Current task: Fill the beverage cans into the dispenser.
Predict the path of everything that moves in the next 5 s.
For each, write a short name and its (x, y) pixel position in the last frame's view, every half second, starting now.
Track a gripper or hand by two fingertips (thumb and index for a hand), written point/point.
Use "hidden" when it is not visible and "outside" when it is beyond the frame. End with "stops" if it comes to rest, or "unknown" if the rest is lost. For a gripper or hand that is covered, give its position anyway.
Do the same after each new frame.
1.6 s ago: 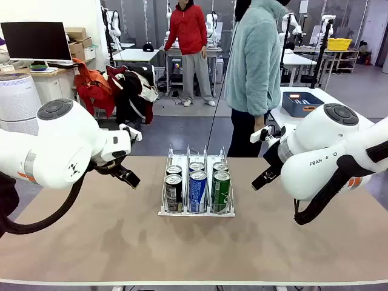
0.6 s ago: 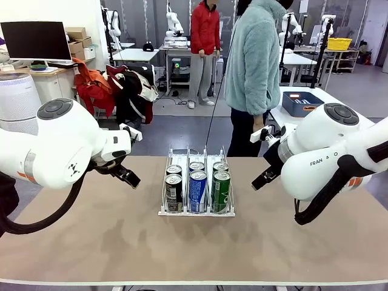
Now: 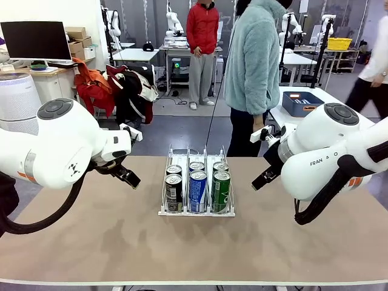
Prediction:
robot's left gripper: (136, 187)/(117, 175) (141, 187)/(125, 173) (131, 158)/(120, 147) (122, 138)/(111, 127) (120, 135)/(108, 123) (108, 110)/(96, 98) (79, 84)/(72, 71) (69, 80)/(63, 65) stops
robot's right gripper: (270, 178)/(252, 191) (256, 190)/(239, 202) (266, 169)/(255, 178) (287, 141)/(275, 149) (291, 137)/(279, 144) (319, 96)/(314, 101) (359, 63)/(360, 63) (384, 48)/(382, 53) (383, 48)/(382, 53) outside outside

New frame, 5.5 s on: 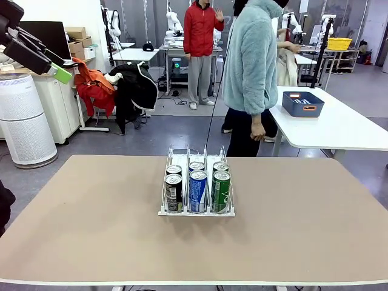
robot's left gripper: (69, 80)/(64, 66) (68, 69)/(65, 55) (69, 69)/(65, 55) (69, 69)/(65, 55) (69, 69)/(65, 55) (69, 69)/(64, 54) (69, 63)/(62, 49) stops

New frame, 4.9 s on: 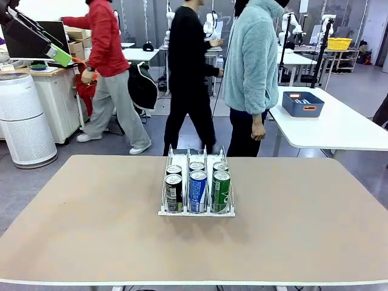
green beverage can: (301, 104) (301, 104) hidden hidden hidden (267, 101) (218, 105) (193, 116) (194, 119) (197, 117) (201, 117)
blue plastic bin: (303, 104) (303, 104) (303, 104) (292, 104) (281, 103) (270, 103) (224, 109) (196, 119) (198, 124) (200, 123) (203, 123)
hand on the left: outside (264, 137)/(260, 140) (315, 108)/(310, 113) (294, 105)/(289, 111) (273, 103)/(269, 109) (253, 101)/(249, 107) (194, 101)/(190, 111) (163, 112)/(157, 118) (164, 116)/(157, 122) (166, 114)/(160, 120) (170, 113)/(164, 119)
hand on the right: outside outside outside outside outside (283, 95)/(288, 96) (252, 100)/(260, 101) (229, 113)/(236, 116) (230, 117)/(238, 120) (231, 111)/(243, 115) (210, 107)/(218, 116)

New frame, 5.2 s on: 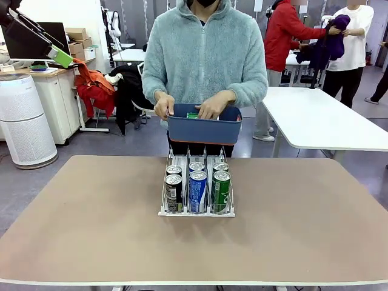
green beverage can: (202, 118) (210, 93) (244, 92) (278, 91) (285, 91) (289, 95) (293, 97) (296, 97) stops
blue plastic bin: (204, 124) (204, 119) (195, 118) (187, 117) (186, 116) (194, 113) (199, 111) (199, 112) stops
hand on the left: (172, 114)/(166, 119) (172, 112)/(166, 118) (163, 110)/(157, 116) (155, 109)/(147, 113) (153, 106)/(145, 111) (159, 103)/(153, 110) (163, 102)/(158, 111) stops
hand on the right: (196, 107)/(199, 119) (201, 98)/(206, 104) (234, 93)/(246, 103) (267, 88)/(285, 101) (275, 87)/(293, 102) (277, 91)/(297, 105) (280, 95)/(301, 108) (283, 95)/(304, 107) stops
robot's right gripper: outside outside outside outside outside outside outside outside (363, 58)/(365, 66) (337, 66)/(335, 77) (321, 80)/(317, 90)

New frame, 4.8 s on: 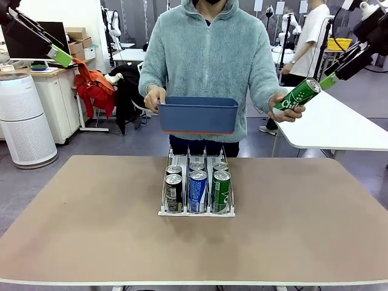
robot's right gripper: (326, 76)/(322, 86) (317, 82)/(312, 93) (317, 82)/(313, 92) (314, 87)/(310, 96) (311, 92)/(306, 100) (308, 92)/(304, 100) (303, 97)/(301, 101) (303, 98)/(302, 98) (305, 95)/(302, 99) stops

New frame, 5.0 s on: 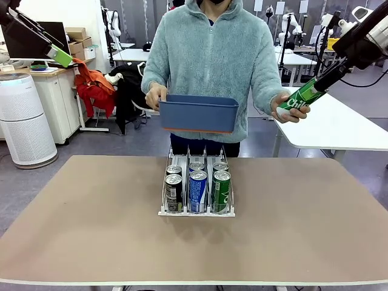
green beverage can: (301, 98) (301, 98) (301, 98) (301, 99) (301, 99) (301, 99) (301, 99) (301, 99) (298, 104) (292, 119) (287, 136)
blue plastic bin: (199, 113) (199, 113) (198, 113) (195, 114) (194, 114) (194, 113) (196, 111) (199, 109) (201, 108) (204, 108) (205, 107)
hand on the right: (288, 95)/(310, 109) (288, 95)/(310, 109) (288, 95)/(310, 109) (291, 83)/(316, 112) (291, 77)/(316, 116) (284, 86)/(304, 118) (253, 92)/(262, 118) (236, 92)/(238, 116) (237, 91)/(239, 115) (238, 91)/(241, 114) (238, 90)/(242, 113)
robot's right gripper: (306, 94)/(302, 99) (306, 94)/(302, 99) (306, 94)/(302, 99) (305, 95)/(302, 100) (305, 95)/(302, 100) (305, 95)/(302, 100) (305, 95)/(302, 100) (305, 95)/(302, 100) (302, 98)/(297, 101) (299, 115)/(291, 121) (284, 141)/(279, 149)

